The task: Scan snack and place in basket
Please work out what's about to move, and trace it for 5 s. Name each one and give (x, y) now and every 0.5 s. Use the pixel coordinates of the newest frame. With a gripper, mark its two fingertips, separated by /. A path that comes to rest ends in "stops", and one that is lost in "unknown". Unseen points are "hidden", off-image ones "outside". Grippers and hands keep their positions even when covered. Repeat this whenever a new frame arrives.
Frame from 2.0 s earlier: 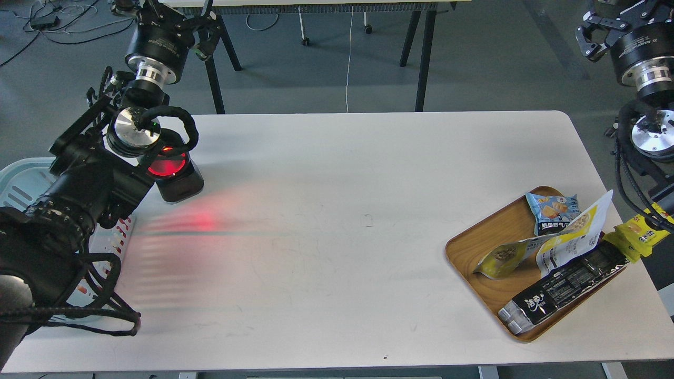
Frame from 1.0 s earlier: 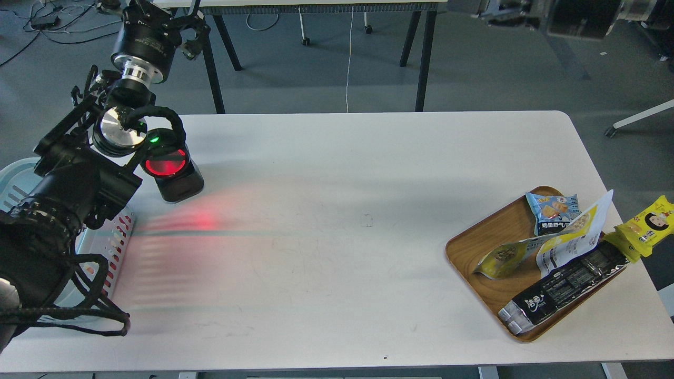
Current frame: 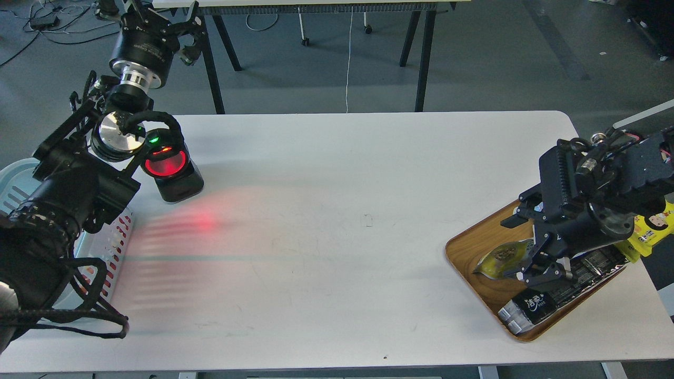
yellow and white snack pouch: (509, 256) (508, 256) (493, 238) (413, 190) (356, 203) (323, 222) (309, 242) (306, 248) stops
robot's left gripper: outside/(202, 9) outside/(202, 11) outside/(204, 12) outside/(204, 12) outside/(204, 11) outside/(208, 11) outside/(205, 13) outside/(205, 13) outside/(193, 7) outside (324, 14)/(297, 30)
robot's right gripper: (504, 267)/(503, 232) (523, 244)/(523, 240) (510, 221)/(510, 221) (432, 171)/(432, 171) (369, 189)/(369, 189) (329, 211)/(329, 211) (320, 222)/(320, 222) (318, 237)/(320, 216) (317, 126)/(345, 99) outside outside

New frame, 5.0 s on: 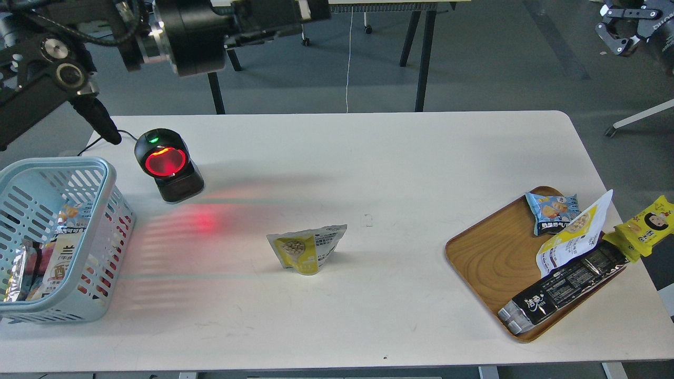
yellow and white snack pouch: (306, 248) (306, 248) (309, 246) (310, 249) (311, 247) (269, 217) (223, 186) (208, 180) (203, 180) (202, 185) (203, 187)
robot's left gripper: (327, 19)/(300, 33) (341, 226)/(326, 179) (311, 250)/(304, 229) (311, 239)/(304, 218) (307, 231)/(307, 231) (283, 210)/(283, 210) (212, 165)/(212, 165) (190, 162)/(190, 162) (185, 161)/(185, 161) (190, 171)/(190, 171) (191, 171)/(191, 171)
robot's right gripper: outside outside/(587, 21) outside/(593, 12) outside/(591, 16) outside/(600, 12) outside/(607, 8) outside/(611, 5) stops

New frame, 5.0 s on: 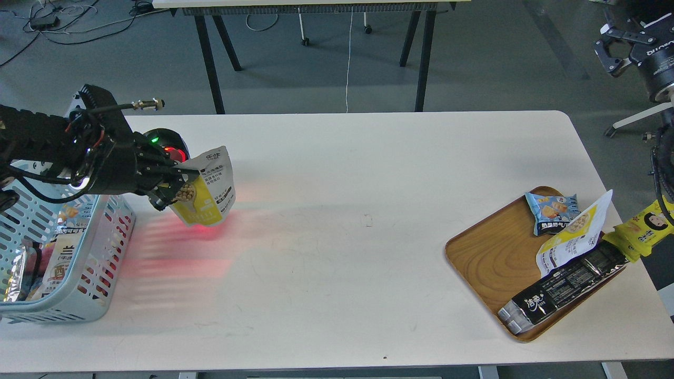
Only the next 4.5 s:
yellow and white snack pouch: (203, 187) (205, 188) (210, 188) (198, 164) (131, 115) (7, 122) (47, 204) (57, 202) stops
robot's left gripper: (191, 172)/(191, 172) (195, 174)/(195, 174) (196, 170)/(196, 170) (192, 158)/(192, 158) (94, 93)/(94, 93) outside (5, 176)/outside (79, 49)/(45, 57) outside outside
robot's right gripper: outside/(612, 4) outside/(614, 1) outside/(615, 1) outside/(614, 2) outside/(617, 2) outside/(622, 3) outside/(623, 1) outside outside outside

